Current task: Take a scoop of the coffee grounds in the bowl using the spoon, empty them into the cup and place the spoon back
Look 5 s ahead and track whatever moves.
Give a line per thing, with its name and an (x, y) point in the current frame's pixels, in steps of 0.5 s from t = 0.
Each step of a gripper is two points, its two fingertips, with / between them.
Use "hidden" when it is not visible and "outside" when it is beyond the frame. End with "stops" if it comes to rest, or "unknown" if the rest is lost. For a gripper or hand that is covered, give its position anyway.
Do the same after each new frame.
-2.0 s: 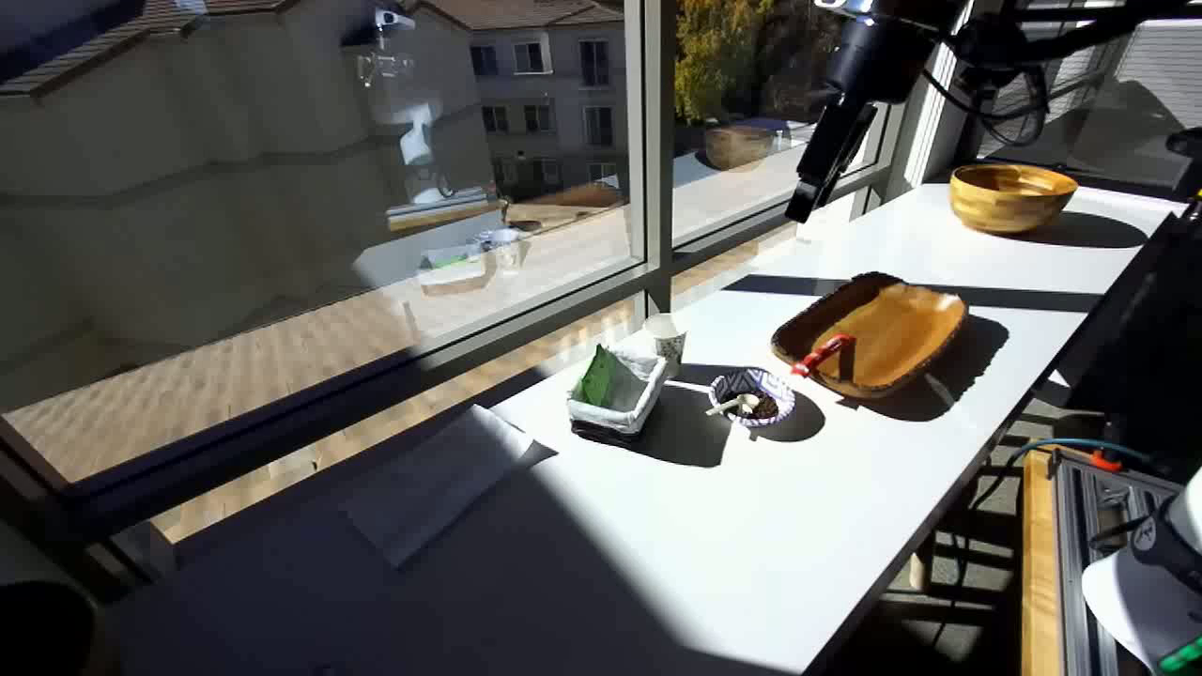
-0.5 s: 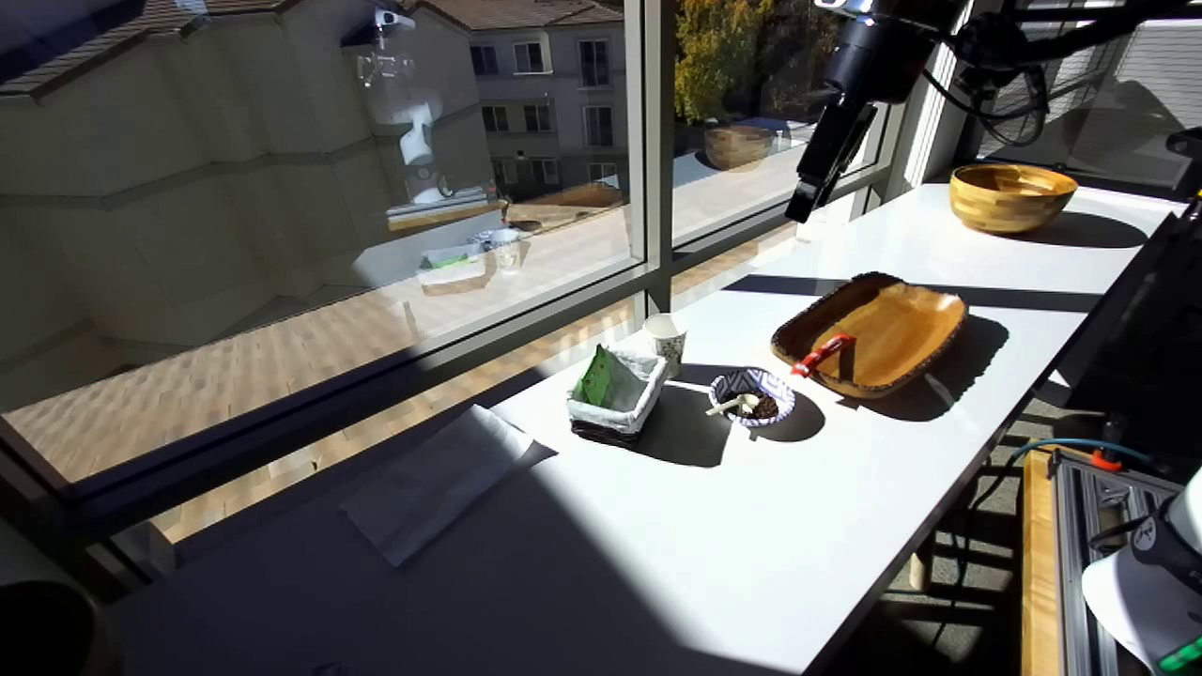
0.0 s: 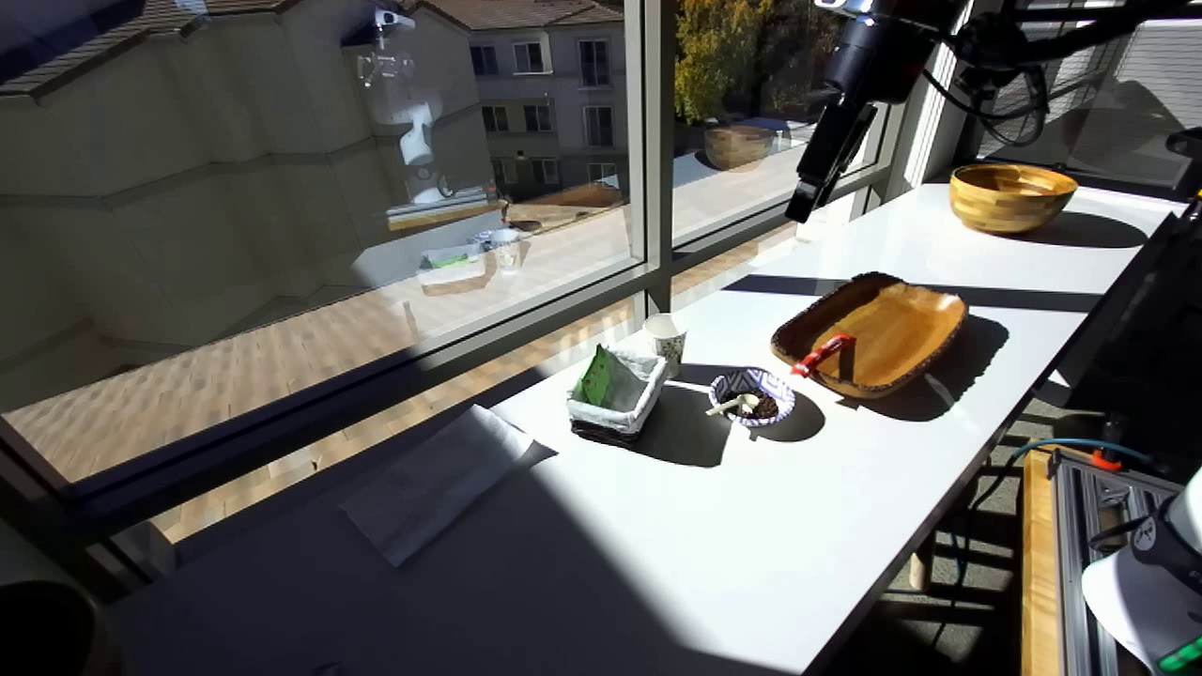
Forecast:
gripper: (814, 204)/(796, 221) (814, 204)/(796, 221) (814, 205)/(796, 221) (787, 218)/(798, 232) (765, 250)/(800, 269) (755, 274)/(795, 297) (758, 281)/(798, 304) (750, 290)/(792, 312) (748, 327)/(793, 348) (747, 354)/(790, 374) (747, 364)/(787, 386)

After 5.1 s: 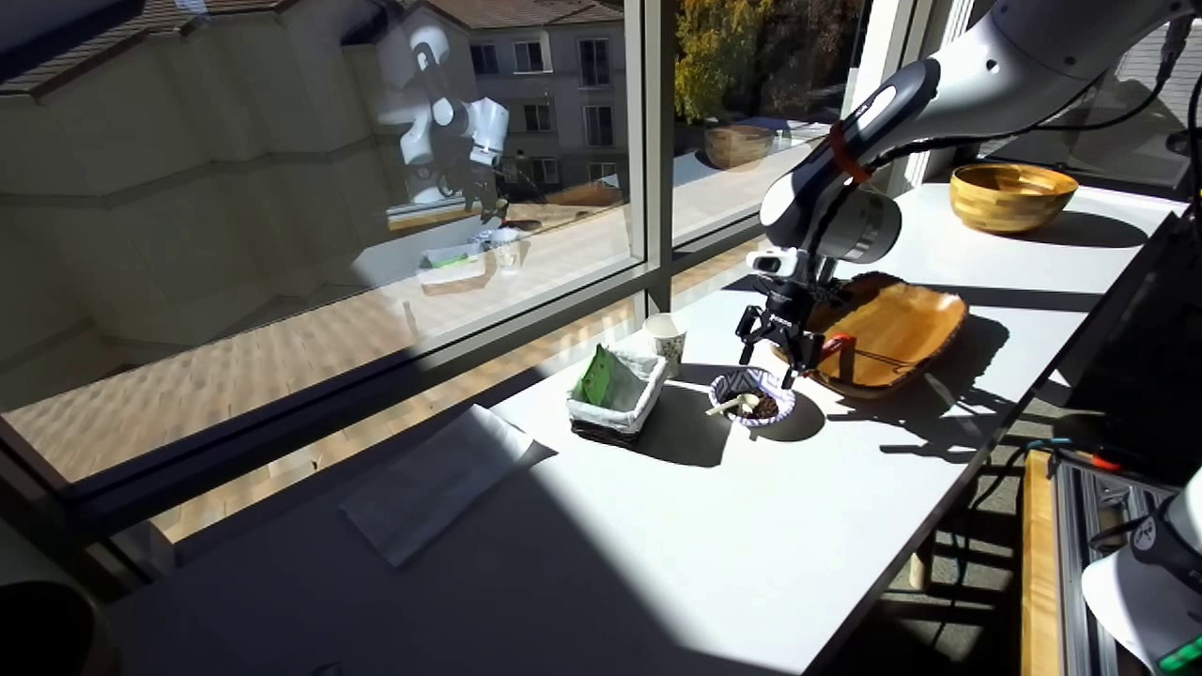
white plastic spoon: (736, 404) (736, 404) (737, 404) (738, 405) (739, 405) (739, 400) (738, 392) (736, 388) (732, 387) (719, 385) (712, 385)
gripper: (745, 366)/(785, 388) (735, 387)/(765, 405) (728, 397)/(751, 411) (726, 397)/(744, 409) (735, 406)/(740, 410) (735, 398)/(740, 401) (726, 375)/(729, 379) (721, 374)/(724, 377) (709, 372)/(711, 376) (694, 376)/(695, 381) (691, 379)/(692, 383)

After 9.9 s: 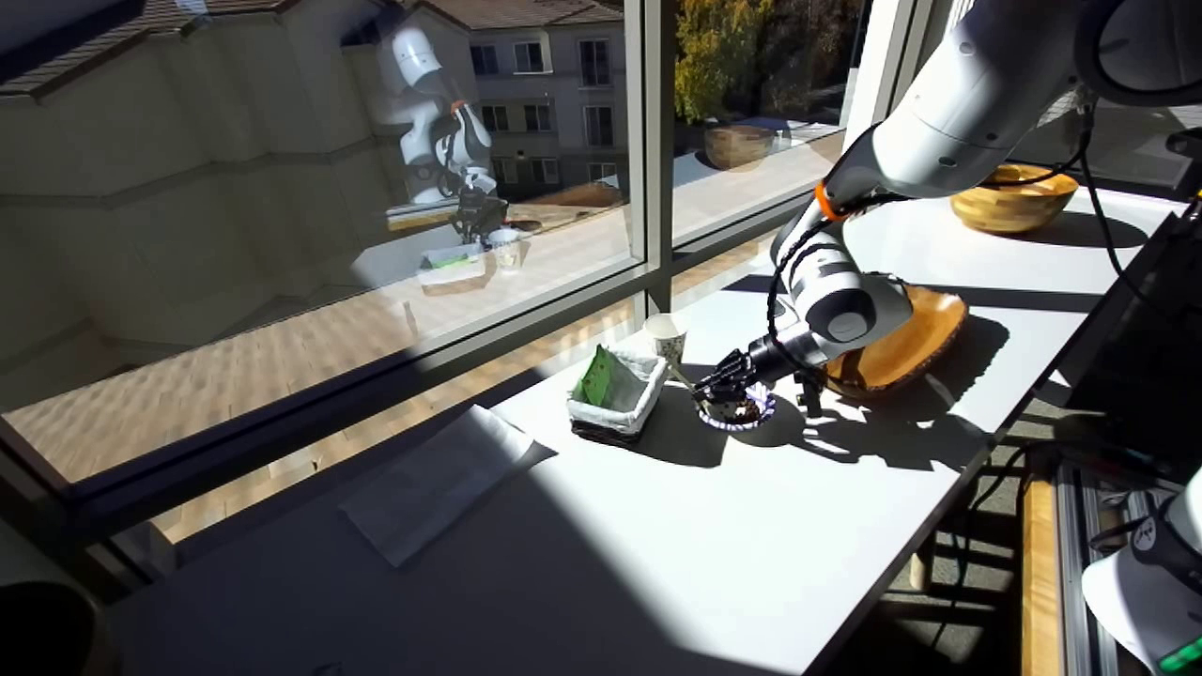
white plastic spoon: (699, 392) (705, 395) (710, 398) (716, 402) (721, 406) (731, 407) (735, 405) (736, 402) (731, 392) (709, 362) (688, 333)
gripper: (695, 394)/(694, 398) (700, 395)/(700, 399) (711, 396)/(711, 400) (718, 398)/(718, 402) (725, 401)/(725, 405) (733, 404)/(733, 408) (736, 408)/(736, 411) (736, 405)/(736, 409) (727, 390)/(727, 394) (713, 363)/(713, 367) (682, 331)/(683, 335)

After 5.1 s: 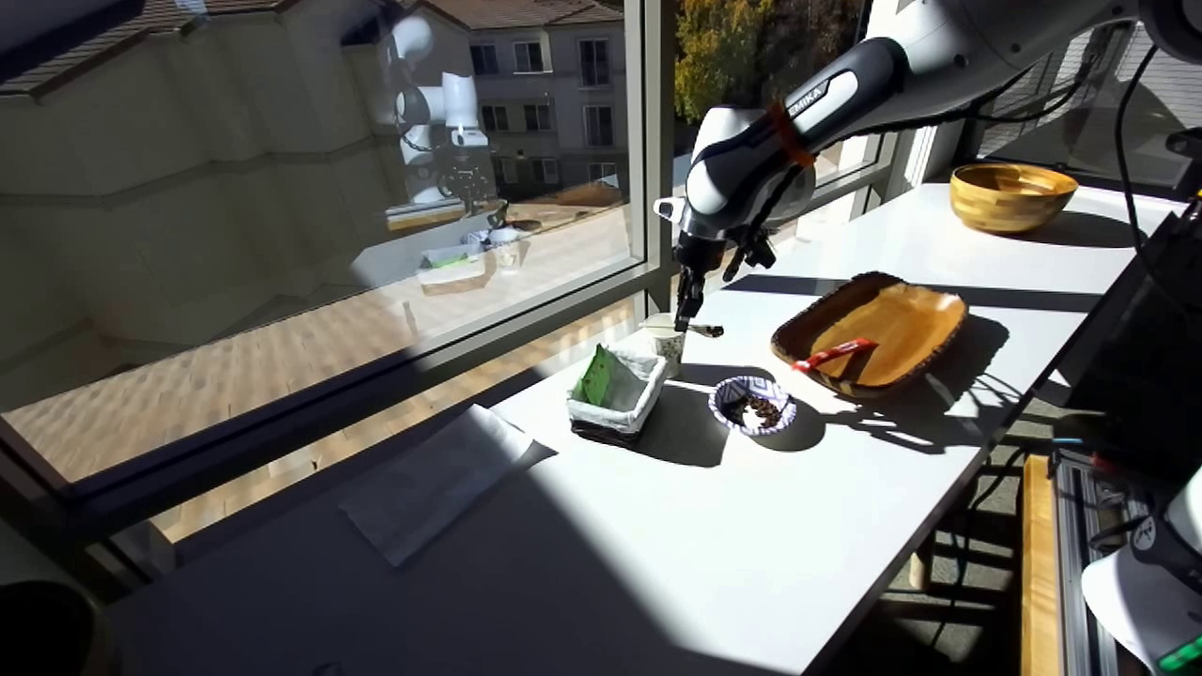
white plastic spoon: (686, 329) (681, 320) (679, 317) (671, 315) (657, 315) (645, 318) (634, 318) (633, 307) (630, 302) stops
gripper: (681, 326)/(681, 330) (680, 313)/(680, 316) (672, 316)/(673, 319) (667, 315)/(668, 318) (651, 312)/(653, 316) (642, 318)/(644, 322) (629, 318)/(631, 321) (630, 309)/(632, 312) (624, 305)/(626, 307) (622, 296)/(623, 299) (624, 293)/(626, 295)

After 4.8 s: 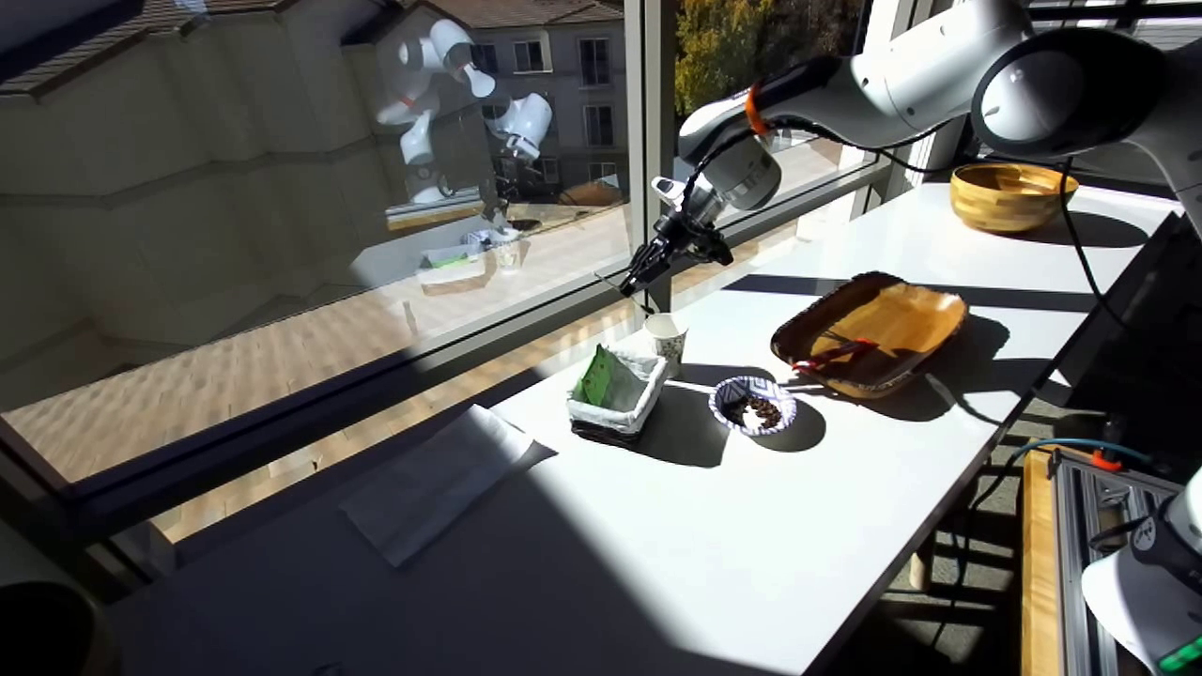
white plastic spoon: (627, 295) (631, 291) (635, 287) (635, 284) (635, 282) (636, 281) (639, 274) (636, 276) (649, 295) (674, 309) (702, 322)
gripper: (623, 294)/(625, 296) (626, 290)/(628, 292) (631, 286)/(633, 288) (631, 283)/(633, 285) (633, 280)/(636, 281) (632, 280)/(634, 281) (633, 272)/(635, 273) (636, 274)/(637, 274) (638, 292)/(638, 294) (692, 311)/(692, 313) (706, 323)/(705, 325)

